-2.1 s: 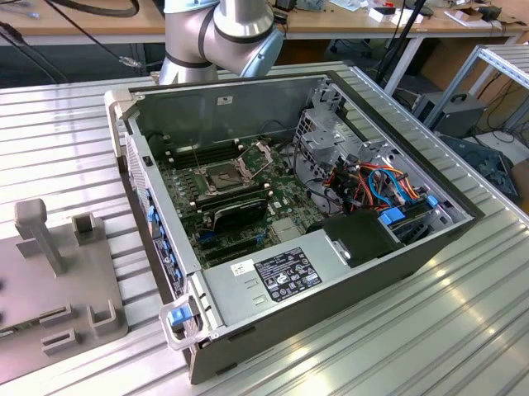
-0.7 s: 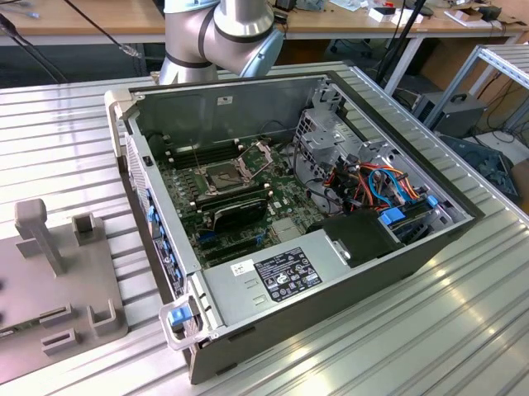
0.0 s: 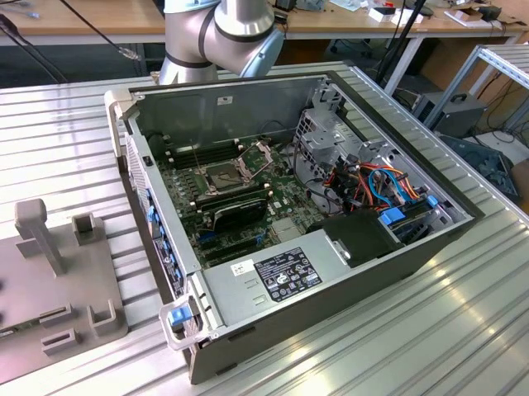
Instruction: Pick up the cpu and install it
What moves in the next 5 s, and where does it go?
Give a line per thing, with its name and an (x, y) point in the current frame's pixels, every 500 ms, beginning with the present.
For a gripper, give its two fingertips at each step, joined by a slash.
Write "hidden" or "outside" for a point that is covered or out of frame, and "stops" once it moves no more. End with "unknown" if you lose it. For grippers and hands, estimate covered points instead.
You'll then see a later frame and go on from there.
gripper: outside outside outside outside outside outside outside outside (10, 190)/outside (28, 186)/outside (44, 183)/outside

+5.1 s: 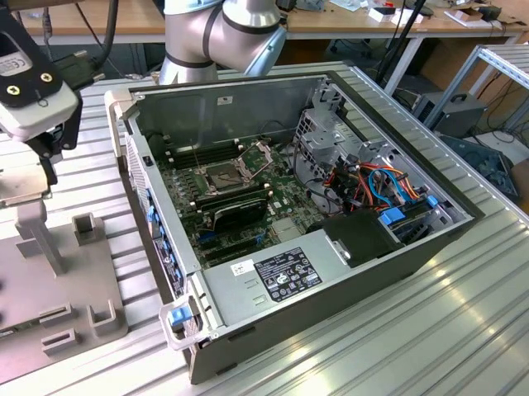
square silver CPU: (22, 184) (38, 181) (50, 179) (61, 177) (69, 175) (79, 174) (83, 173) (86, 172) (90, 171) (95, 170) (100, 169)
gripper: (47, 182)/outside (62, 179)/(12, 190) (75, 176)/(25, 187) (85, 174)/(37, 184) (94, 172)/(46, 182) (101, 171)/(55, 181) (106, 170)/(61, 180) (108, 169)/(63, 179) (111, 169)/(66, 178) (115, 168)/(70, 178) (123, 166)/(79, 176)

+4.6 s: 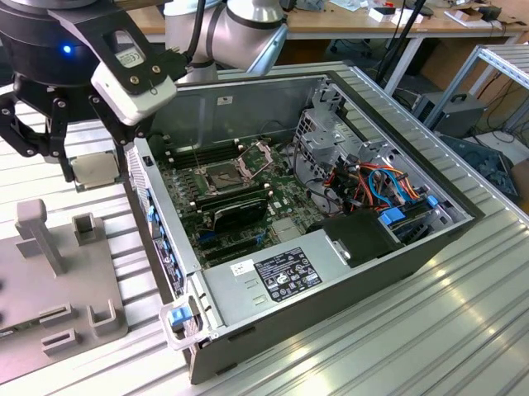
square silver CPU: (96, 170) (102, 169) (106, 168) (108, 168) (111, 167) (114, 167) (116, 167) (117, 166) (120, 166) (124, 165) (134, 163)
gripper: (116, 168)/(71, 177) (124, 166)/(80, 176) (126, 166)/(83, 175) (127, 165)/(83, 175) (130, 165)/(87, 174) (134, 164)/(91, 173) (136, 164)/(94, 173) (138, 163)/(96, 172) (139, 163)/(97, 172) (143, 162)/(101, 171) (148, 161)/(107, 170)

